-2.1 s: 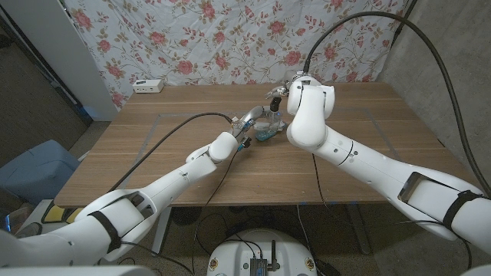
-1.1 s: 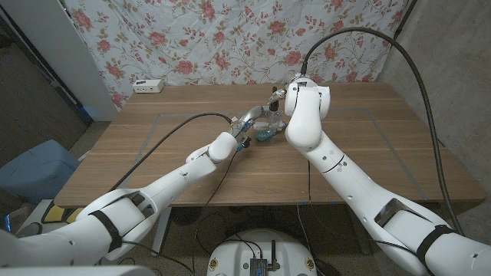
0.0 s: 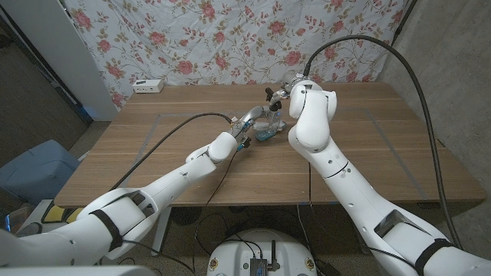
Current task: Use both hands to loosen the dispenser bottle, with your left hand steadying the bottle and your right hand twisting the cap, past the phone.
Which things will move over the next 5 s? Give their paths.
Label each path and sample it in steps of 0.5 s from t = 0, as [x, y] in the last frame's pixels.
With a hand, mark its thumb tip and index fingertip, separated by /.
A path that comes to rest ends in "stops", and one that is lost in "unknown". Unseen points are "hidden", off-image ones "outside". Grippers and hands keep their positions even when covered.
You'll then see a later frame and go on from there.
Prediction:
right robot hand: [270, 104]/[276, 94] [272, 105]/[275, 96] [275, 104]/[272, 97] [277, 103]/[271, 97] [276, 102]/[268, 97] [275, 101]/[266, 96] [276, 100]/[268, 95] [277, 99]/[269, 94] [277, 96]/[272, 89] [276, 93]/[274, 85] [272, 92]/[277, 83]

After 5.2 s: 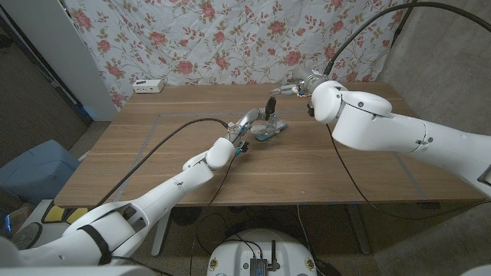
right robot hand: [270, 92]/[278, 83] [264, 92]/[275, 83] [262, 84]/[273, 80] [260, 90]/[272, 86] [258, 96]/[272, 92] [255, 101]/[271, 98] [260, 105]/[273, 99] [265, 106]/[275, 99] [267, 106]/[275, 98] [270, 105]/[275, 97] [274, 104]/[273, 97]

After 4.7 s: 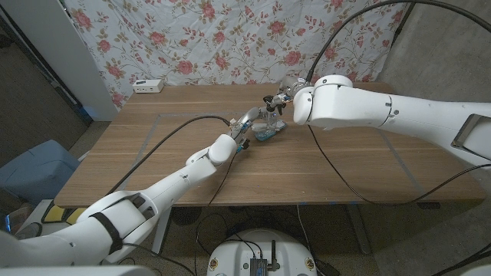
right robot hand: [271, 105]/[275, 97] [275, 105]/[273, 98] [277, 105]/[271, 99] [278, 104]/[270, 99] [278, 104]/[270, 100] [277, 104]/[269, 99] [277, 104]/[269, 98] [275, 106]/[268, 96] [273, 108]/[267, 93] stops

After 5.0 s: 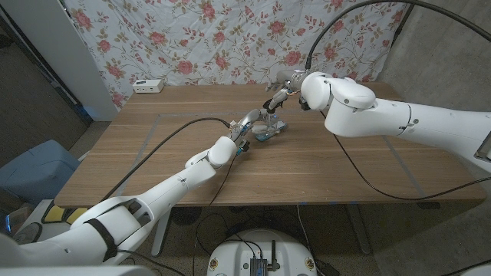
right robot hand: [270, 108]/[265, 90] [271, 110]/[266, 93] [272, 110]/[269, 95] stops

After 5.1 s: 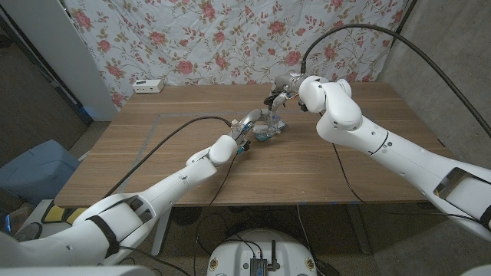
clear plastic bottle: [272, 124] [272, 123] [271, 123] [269, 125] [268, 125] [267, 125] [265, 125] [265, 125] [263, 124] stops
black spray cap with dip tube: [272, 102] [272, 99] [274, 96] [276, 94] [277, 91] [279, 87] [279, 83] [281, 79] [286, 78] [291, 80] [297, 82]
left robot hand: [269, 129]/[273, 116] [268, 128]/[272, 115] [267, 128]/[272, 115] [266, 129]/[270, 116] [265, 129]/[269, 117] [264, 129]/[267, 117] [262, 129]/[266, 117] [262, 129]/[265, 117] [261, 129]/[264, 116] stops
right robot hand: [273, 108]/[271, 95] [273, 105]/[272, 92] [274, 102]/[273, 88] [276, 100]/[275, 85] [278, 97]/[277, 82] [279, 94]/[279, 79] [279, 90]/[280, 74] [281, 86]/[283, 70] [286, 85]/[288, 69] [291, 86]/[293, 71] [296, 89]/[299, 74]

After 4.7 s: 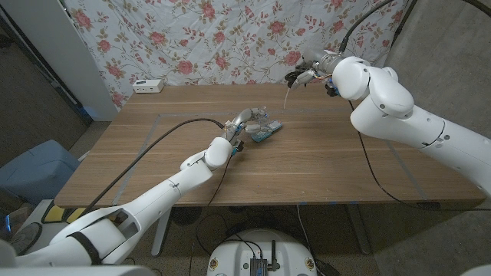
clear plastic bottle: [262, 122] [259, 121] [252, 123] [247, 125] [242, 127] [237, 128] [235, 129] stops
black spray cap with dip tube: [293, 81] [299, 83] [300, 87] [299, 90] [298, 94] [299, 97] [299, 102] [300, 105] [300, 109] [300, 113] [299, 118]
left robot hand: [261, 127]/[263, 114] [259, 127]/[260, 114] [253, 129]/[253, 115] [248, 131]/[248, 116] [242, 132]/[242, 118] [238, 134]/[237, 119] [237, 135]/[234, 121] [235, 136]/[233, 122] [234, 137]/[230, 123] stops
right robot hand: [293, 87]/[295, 72] [298, 90]/[302, 75] [299, 94]/[303, 79] [298, 97]/[302, 82] [297, 100]/[301, 86] [296, 104]/[301, 91] [297, 108]/[301, 95] [297, 111]/[301, 98] [297, 115]/[301, 102] [297, 119]/[301, 106] [296, 123]/[301, 110]

